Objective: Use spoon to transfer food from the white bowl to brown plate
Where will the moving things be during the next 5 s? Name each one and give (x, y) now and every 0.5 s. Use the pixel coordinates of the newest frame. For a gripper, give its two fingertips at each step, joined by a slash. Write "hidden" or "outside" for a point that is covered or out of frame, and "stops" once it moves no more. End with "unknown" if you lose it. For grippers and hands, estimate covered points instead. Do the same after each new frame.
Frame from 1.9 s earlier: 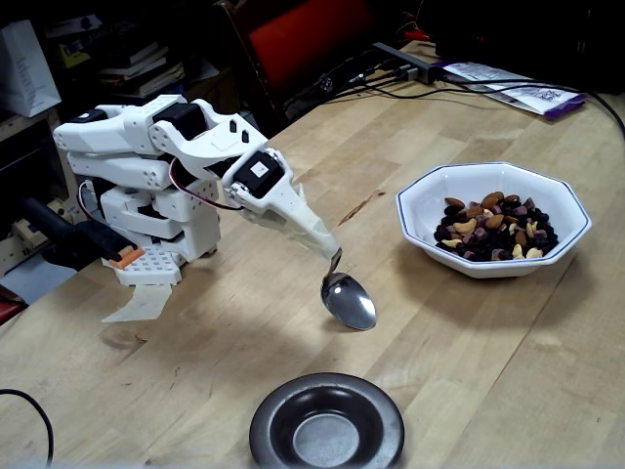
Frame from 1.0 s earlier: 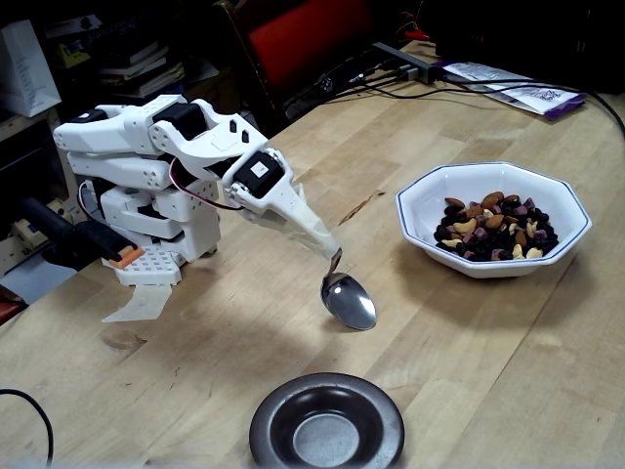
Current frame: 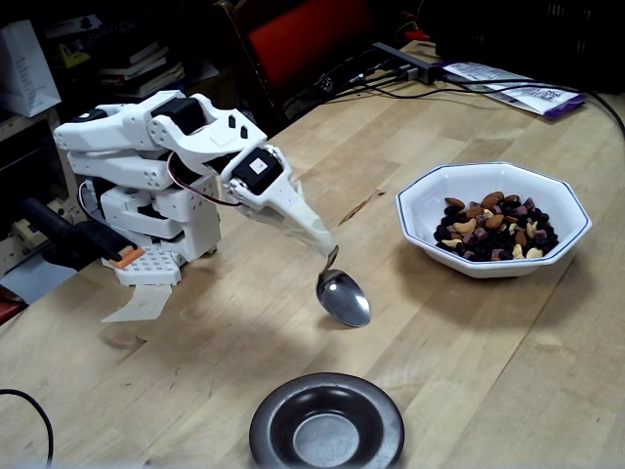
metal spoon: (341, 291) (337, 254) (352, 191) (393, 117) (409, 113) (416, 135) (415, 174) (410, 191) (442, 188) (443, 206) (449, 208)
gripper: (329, 254)/(329, 254) (333, 202)/(333, 202) (332, 142)/(332, 142) (384, 62)/(384, 61) (410, 24)/(410, 23) (432, 72)/(433, 71) (443, 123)/(444, 122) (443, 140)/(444, 139) (469, 133)/(470, 132) (475, 157)/(476, 157) (477, 156)/(479, 155)

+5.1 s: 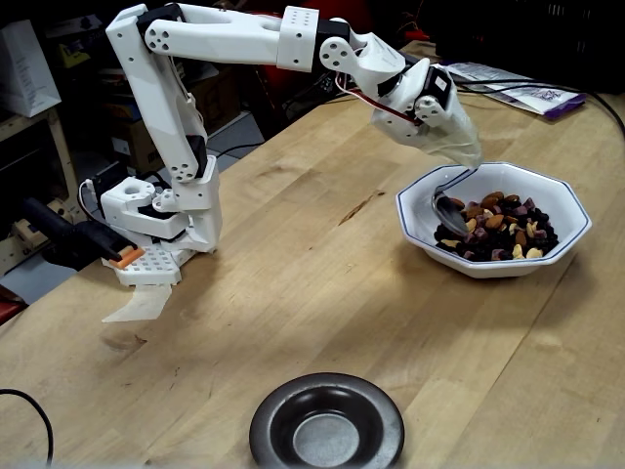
metal spoon: (450, 207) (468, 217) (469, 221) (471, 221) (484, 217) (487, 224) (489, 226) (490, 225) (493, 224) (505, 211) (523, 190)
clump of dark raisins: (497, 240) (498, 240) (499, 240) (500, 240) (506, 238) (509, 237) (511, 237) (512, 237) (514, 236) (526, 224) (544, 204)
single dark raisin: (544, 232) (544, 232) (544, 232) (544, 232) (544, 231) (546, 230) (547, 230) (548, 229) (549, 228) (555, 225) (562, 220)
gripper: (480, 153)/(482, 152) (481, 173)/(482, 172) (470, 201)/(471, 200) (482, 190)/(483, 189) (505, 163)/(506, 163) (502, 184)/(503, 183) (502, 187)/(503, 186) (511, 175)/(512, 174) (508, 173)/(509, 172) (511, 162)/(512, 162) (516, 125)/(516, 124)

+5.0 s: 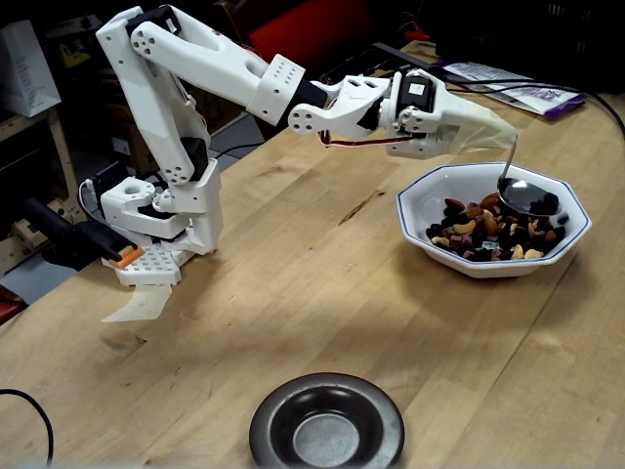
metal spoon: (523, 190) (531, 168) (525, 154) (490, 192) (455, 231) (402, 278) (360, 278) (354, 303) (352, 313) (353, 317) (352, 345)
clump of dark raisins: (544, 204) (555, 184) (551, 171) (514, 214) (477, 257) (420, 309) (370, 306) (360, 328) (356, 337) (357, 341) (349, 422)
single dark raisin: (562, 220) (586, 285) stops
gripper: (516, 125)/(516, 124) (509, 102)/(509, 101) (489, 74)/(488, 73) (453, 90)/(452, 89) (398, 134)/(397, 132) (358, 180)/(357, 179) (315, 184)/(314, 183) (320, 229)/(319, 228) (320, 230)/(319, 229) (321, 234)/(320, 233) (332, 279)/(331, 278)

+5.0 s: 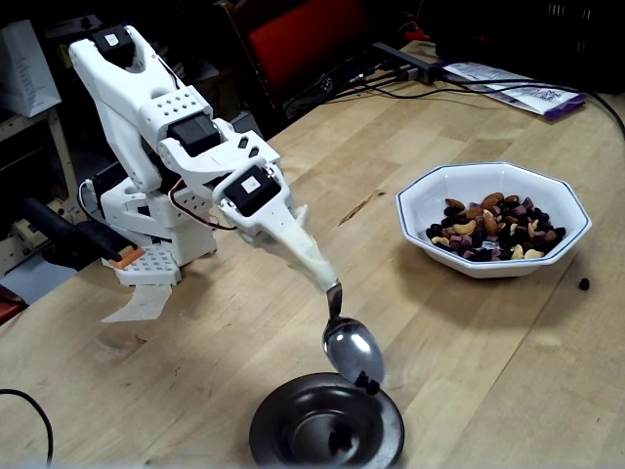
metal spoon: (352, 345) (352, 343) (352, 341) (350, 327) (337, 266) (327, 242) (319, 227) (315, 226) (314, 227) (314, 227) (312, 238)
clump of dark raisins: (349, 422) (347, 429) (345, 436) (344, 442) stops
gripper: (332, 279)/(331, 278) (335, 264)/(334, 263) (336, 262)/(335, 262) (339, 260)/(338, 259) (330, 163)/(330, 161) (325, 155)/(325, 154) (322, 154)/(323, 153) (317, 166)/(317, 166) (317, 166)/(317, 166) (317, 167)/(317, 166) (318, 176)/(318, 175)

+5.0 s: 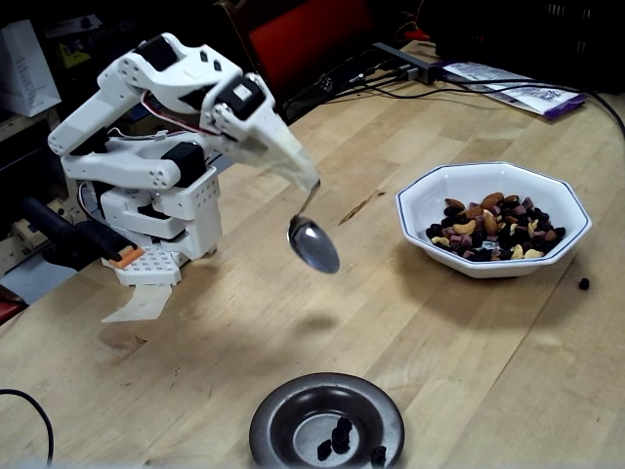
metal spoon: (312, 238) (304, 265) (304, 265) (304, 265) (304, 266) (320, 272) (357, 285) (358, 291) (358, 292) (353, 290) (353, 290)
gripper: (318, 176)/(318, 175) (318, 210)/(319, 209) (318, 210)/(319, 210) (318, 210)/(319, 210) (318, 210)/(319, 210) (334, 204)/(334, 203) (363, 222)/(363, 221) (362, 226)/(362, 225) (347, 249)/(348, 248) (337, 258)/(338, 258) (337, 258)/(338, 258)

